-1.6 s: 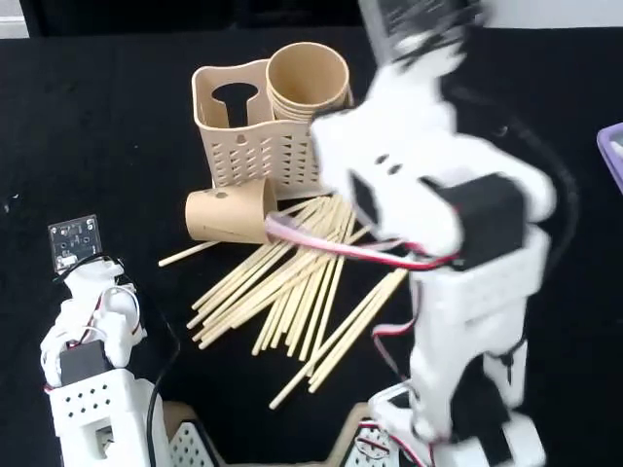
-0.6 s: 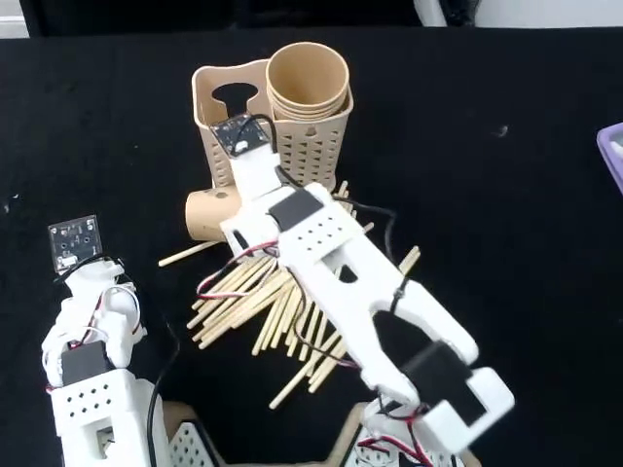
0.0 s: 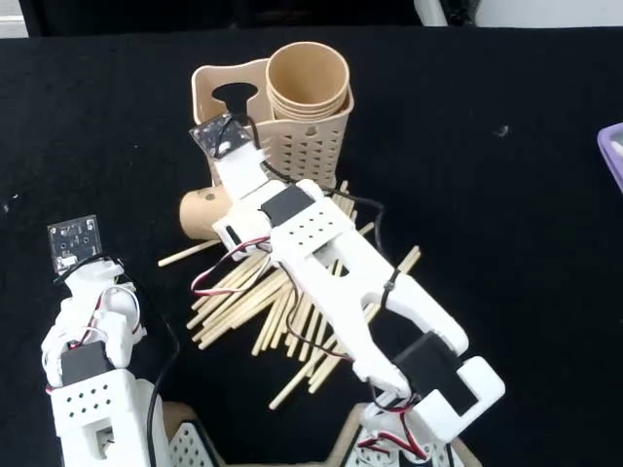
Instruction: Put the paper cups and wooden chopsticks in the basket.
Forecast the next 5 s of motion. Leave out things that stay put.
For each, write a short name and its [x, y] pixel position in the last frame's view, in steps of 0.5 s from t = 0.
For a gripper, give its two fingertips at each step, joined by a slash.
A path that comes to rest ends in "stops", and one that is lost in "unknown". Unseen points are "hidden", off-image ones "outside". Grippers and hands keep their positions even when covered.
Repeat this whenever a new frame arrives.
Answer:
brown paper cup: [225, 210] [282, 171] [336, 119] [365, 43] [342, 56] [321, 69] [308, 82] stops
left gripper: [109, 313]/[117, 315] [109, 313]/[117, 315] [109, 313]/[117, 315] [109, 313]/[117, 315] [109, 313]/[117, 315] [109, 313]/[117, 315] [109, 313]/[117, 315] [109, 313]/[117, 315] [107, 309]/[116, 311] [109, 282]/[130, 285] [168, 258]/[198, 270]
right gripper: [247, 226]/[256, 217] [293, 204]/[304, 197] [329, 167]/[342, 160] [325, 86]/[336, 78] [306, 88]/[316, 80] [289, 90]/[300, 81] [289, 85]/[306, 75] [306, 65]/[334, 58] [347, 110]/[374, 107] [401, 224]/[421, 221] [424, 279]/[436, 279]

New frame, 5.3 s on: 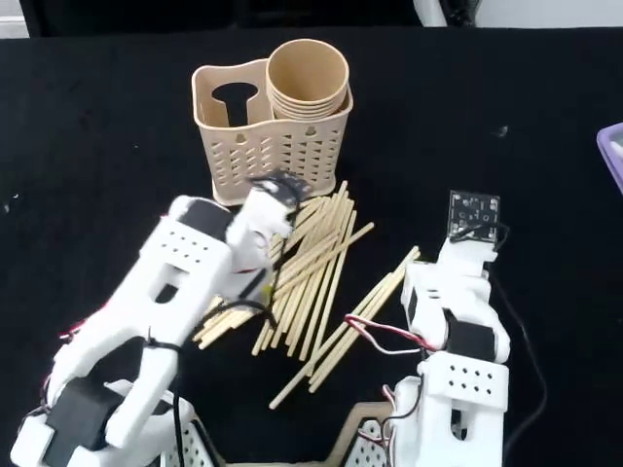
wooden chopstick: [287, 286] [287, 286] [278, 285] [269, 284] [216, 253] [202, 270] stops
wooden chopstick: [267, 287] [267, 287] [259, 287] [252, 286] [199, 259] [183, 274] [175, 274] stops
wooden chopstick: [274, 290] [274, 290] [265, 290] [256, 290] [202, 265] [184, 286] [180, 313] [183, 327] stops
left gripper: [241, 272]/[265, 292] [243, 290]/[261, 309] [241, 290]/[254, 305] [238, 290]/[246, 300] [187, 266]/[193, 273] [167, 275]/[178, 294] [158, 278]/[172, 299] [158, 290]/[169, 308] [158, 286]/[170, 305] [152, 272]/[170, 294] [154, 275]/[171, 298]

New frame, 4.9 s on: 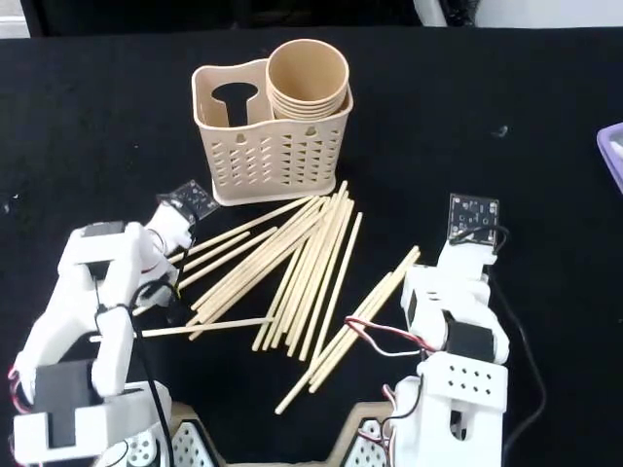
wooden chopstick: [202, 272] [201, 271] [187, 262] [164, 209] [141, 156] [153, 81] [195, 56] [219, 76] [215, 93] stops
wooden chopstick: [175, 274] [175, 274] [171, 269] [148, 223] [125, 177] [150, 96] [198, 67] [220, 85] [210, 95] stops
wooden chopstick: [237, 233] [237, 233] [228, 223] stops
left gripper: [153, 276]/[170, 300] [159, 270]/[176, 291] [159, 274]/[165, 282] [141, 225]/[149, 231] [122, 175]/[132, 180] [143, 91]/[160, 89] [191, 61]/[208, 57] [213, 82]/[233, 79] [201, 118]/[241, 118] [196, 215]/[228, 227] [193, 284]/[219, 309]

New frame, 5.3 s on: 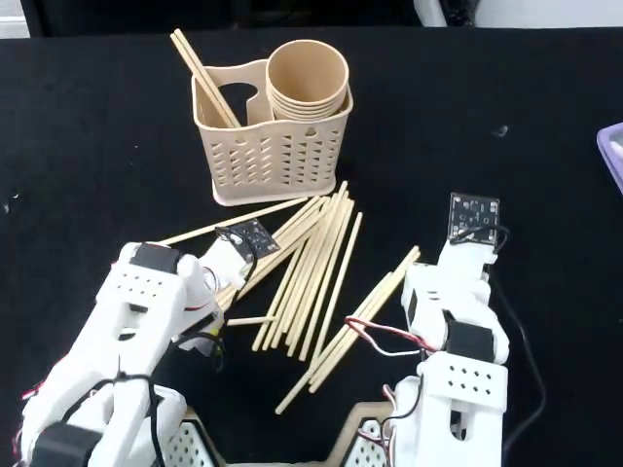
wooden chopstick: [182, 330] [182, 328] [177, 323] [160, 319] [158, 317] [165, 321] [166, 322] [166, 325] [150, 308] [137, 311] [126, 320]
wooden chopstick: [255, 279] [255, 279] [257, 291] [238, 291] [229, 293] [235, 299] [237, 298] [237, 293] [218, 284] [212, 293] [209, 306]
wooden chopstick: [263, 263] [263, 263] [270, 262] [267, 265] [265, 269] [267, 270] [267, 269] [266, 268] [242, 254] [226, 257] [213, 265]
wooden chopstick: [251, 270] [251, 270] [247, 276] [232, 277] [223, 278] [223, 280] [224, 282] [224, 285] [200, 275] [186, 276] [176, 281]
wooden chopstick: [337, 290] [337, 290] [344, 295] [348, 300] stops
left gripper: [193, 302]/[215, 334] [204, 301]/[228, 334] [206, 301]/[217, 321] [176, 299]/[185, 315] [157, 297]/[169, 318] [169, 293]/[185, 322] [191, 291]/[205, 315] [196, 297]/[204, 310] [179, 284]/[187, 297] [161, 281]/[171, 300] [144, 283]/[157, 308]

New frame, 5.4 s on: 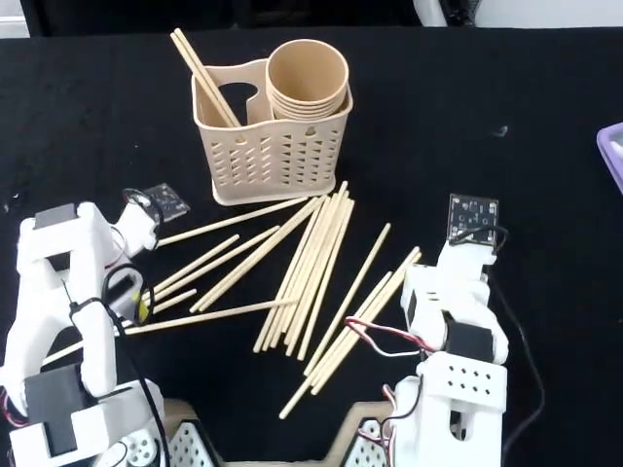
wooden chopstick: [117, 328] [121, 321] [123, 316] [122, 313] [128, 307] [126, 310] [122, 310] [111, 314] [102, 317] stops
wooden chopstick: [202, 271] [203, 267] [197, 261] [187, 252] [195, 250] [190, 255] [190, 256] [193, 260] [205, 260] [236, 235] [220, 187]
wooden chopstick: [167, 285] [166, 283] [162, 282] [156, 283] [156, 285] [155, 286] [158, 291] [167, 286] [183, 279] [213, 254] [200, 195]
wooden chopstick: [228, 223] [228, 223] [226, 221] [223, 217] [223, 217] [223, 217] [223, 217] [221, 213] stops
left gripper: [129, 284]/[145, 314] [148, 271]/[166, 298] [160, 266]/[176, 286] [164, 268]/[172, 278] [170, 264]/[178, 276] [162, 273]/[170, 284] [158, 279]/[165, 290] [160, 282]/[168, 292] [168, 284]/[175, 292] [189, 268]/[195, 275] [182, 215]/[190, 221]

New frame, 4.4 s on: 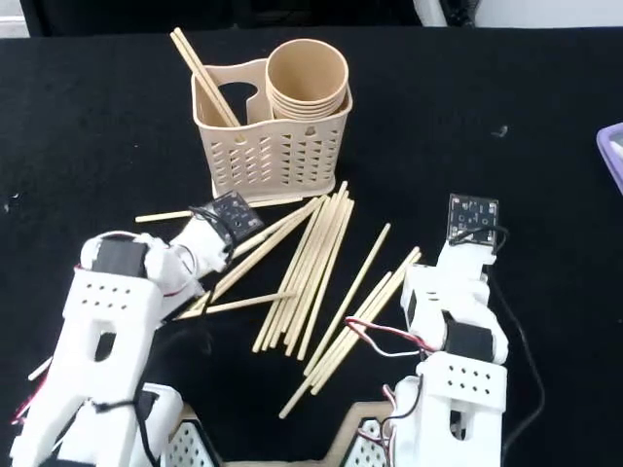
wooden chopstick: [206, 310] [206, 310] [206, 311] [206, 312] [206, 312] [206, 311] [194, 316] [151, 324] [173, 317] [190, 310] [186, 302]
wooden chopstick: [240, 249] [219, 177] [223, 224] [228, 271] [228, 271] [228, 271] [227, 269] [226, 268] stops
wooden chopstick: [216, 267] [200, 202] [203, 164] [206, 126] [212, 288] [224, 294] [219, 296] [200, 304] [200, 305] [196, 304] [179, 291]
left gripper: [191, 280]/[197, 287] [182, 220]/[190, 226] [184, 197]/[193, 203] [185, 175]/[196, 180] [193, 299]/[201, 307] [195, 298]/[213, 324] [196, 301]/[208, 317] [191, 301]/[200, 313] [191, 300]/[204, 320] [189, 297]/[205, 322] [174, 286]/[189, 306]

